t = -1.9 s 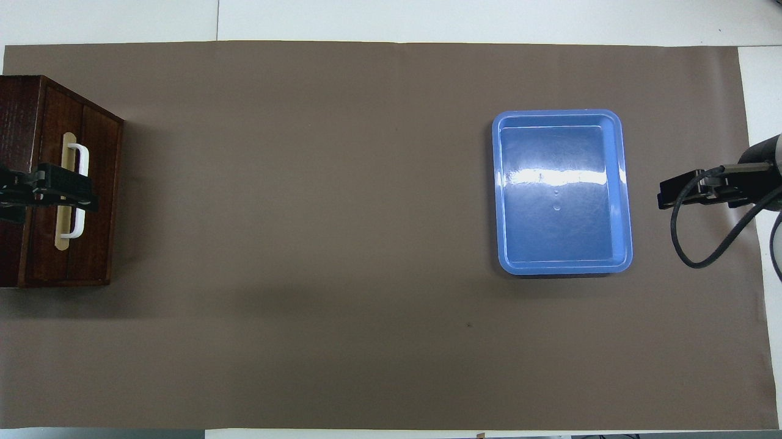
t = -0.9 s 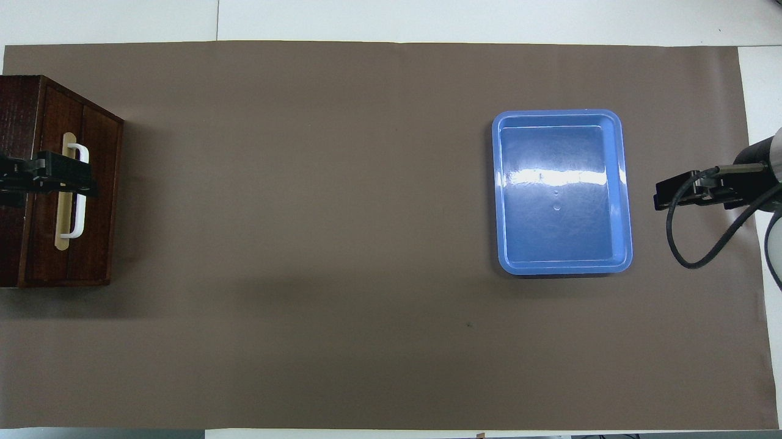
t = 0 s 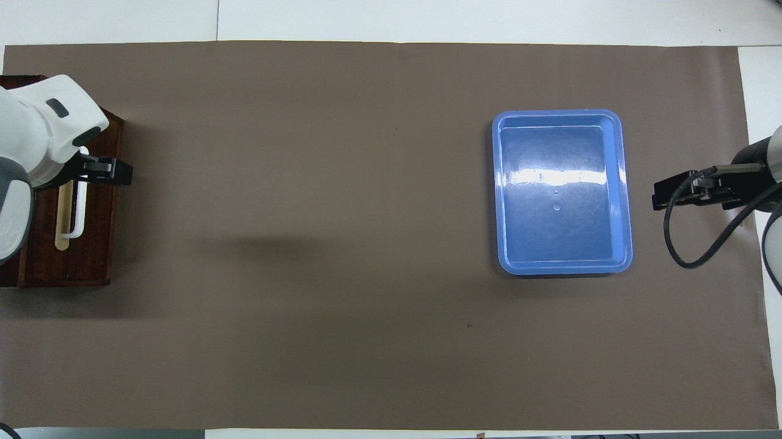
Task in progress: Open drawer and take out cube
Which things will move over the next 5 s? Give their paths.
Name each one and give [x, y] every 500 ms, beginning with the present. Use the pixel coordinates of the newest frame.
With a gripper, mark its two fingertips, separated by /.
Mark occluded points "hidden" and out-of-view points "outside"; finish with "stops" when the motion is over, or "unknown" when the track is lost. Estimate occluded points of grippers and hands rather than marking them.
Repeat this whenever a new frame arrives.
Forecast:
wooden drawer with white handle: [12, 185] [12, 185] [12, 185] [25, 185] [65, 184] [82, 184] [92, 184] stops
robot's left gripper: [116, 179]/[47, 172] [131, 183]/[72, 173] [126, 189]/[70, 180] [141, 187]/[86, 178] [191, 185]/[139, 175] [211, 185]/[160, 176] [215, 183]/[163, 174] [204, 163]/[145, 163] [68, 133]/[29, 182] [68, 160]/[65, 214] [82, 170]/[82, 220]
robot's right gripper: [723, 201]/[658, 202] [723, 201]/[658, 202] [723, 201]/[658, 202] [723, 201]/[658, 202] [723, 201]/[657, 202] [723, 201]/[657, 202] [723, 201]/[657, 202] [723, 201]/[657, 201] [713, 192]/[648, 193] [677, 202]/[627, 164] [608, 190]/[581, 141]

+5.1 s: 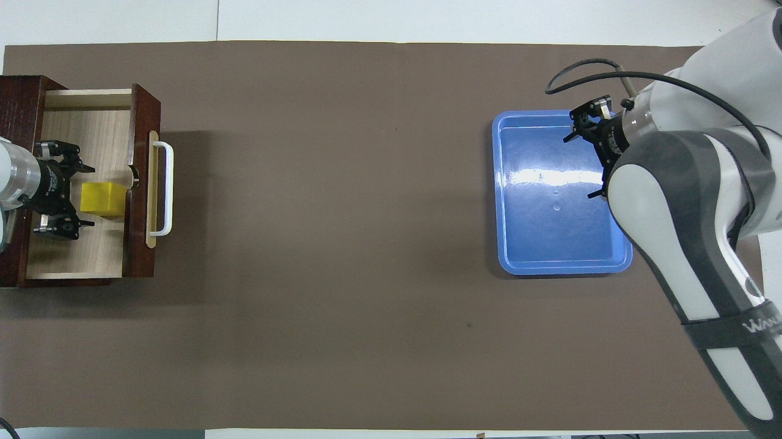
yellow cube: [104, 199] [102, 197] [65, 167] [221, 173] [309, 190] [334, 193] [333, 191] stops
robot's left gripper: [86, 173]/[86, 222] [95, 187]/[96, 215] [60, 154]/[60, 187] [208, 162]/[214, 195] [309, 184]/[317, 215] [318, 181]/[328, 211] [317, 180]/[327, 210] stops
robot's right gripper: [590, 191]/[568, 140] [540, 190]/[522, 137] [452, 177]/[439, 123] [430, 196]/[420, 145] [453, 200]/[443, 148] [460, 203]/[444, 152] [440, 180]/[421, 130] [392, 193]/[369, 144] [383, 204]/[360, 156] [366, 214]/[344, 164] [361, 216]/[339, 166]

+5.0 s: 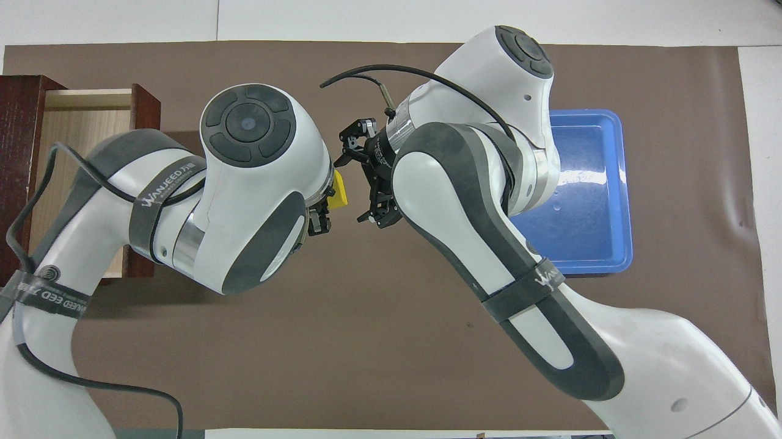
wooden drawer with white handle: [92, 184] [92, 184] [92, 184] [92, 184] [92, 184] [92, 184] [92, 184] [92, 184] [92, 184] [80, 184] [40, 184]
yellow cube: [328, 190] [328, 190] [328, 190] [328, 190] [328, 190] [340, 181] [426, 170] [553, 160] [578, 182] [573, 196] [570, 204]
robot's left gripper: [314, 179]/[321, 209] [314, 179]/[321, 209] [314, 179]/[321, 209] [315, 180]/[321, 210] [315, 180]/[321, 210] [312, 166]/[323, 219] [311, 166]/[322, 219] [251, 158]/[262, 208] [166, 145]/[173, 194] [133, 151]/[137, 200] [86, 148]/[89, 198]
robot's right gripper: [361, 216]/[339, 166] [352, 217]/[333, 166] [345, 211]/[330, 173] [343, 204]/[331, 174] [343, 204]/[331, 174] [346, 202]/[335, 172] [443, 158]/[434, 128] [570, 169]/[563, 141] [594, 199]/[588, 174] [581, 209]/[577, 184] [578, 217]/[574, 192]

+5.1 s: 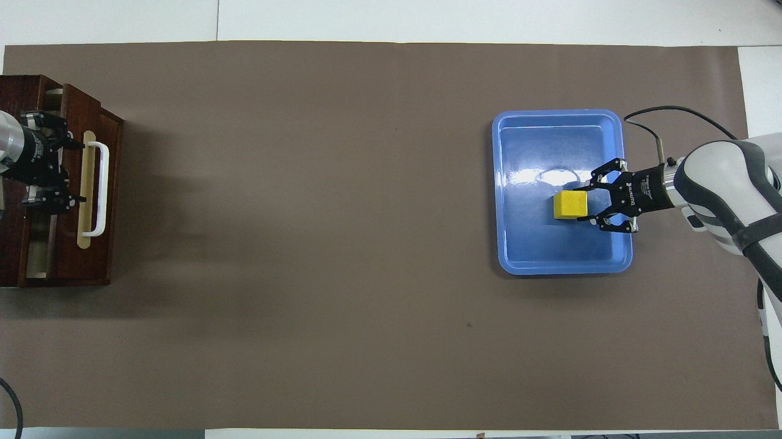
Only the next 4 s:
wooden drawer with white handle: [32, 184] [14, 185] stops
robot's left gripper: [74, 148]/[77, 198] [52, 149]/[54, 199] [51, 148]/[52, 199] [52, 143]/[38, 199] [75, 180]/[18, 216] [89, 204]/[23, 220] [93, 206]/[26, 217] stops
robot's right gripper: [578, 217]/[574, 192] [578, 223]/[572, 190] [587, 215]/[578, 170] [633, 224]/[609, 174] [696, 229]/[639, 199] [741, 204]/[674, 195] [734, 208]/[668, 199] [725, 210]/[661, 201] [725, 209]/[661, 204]

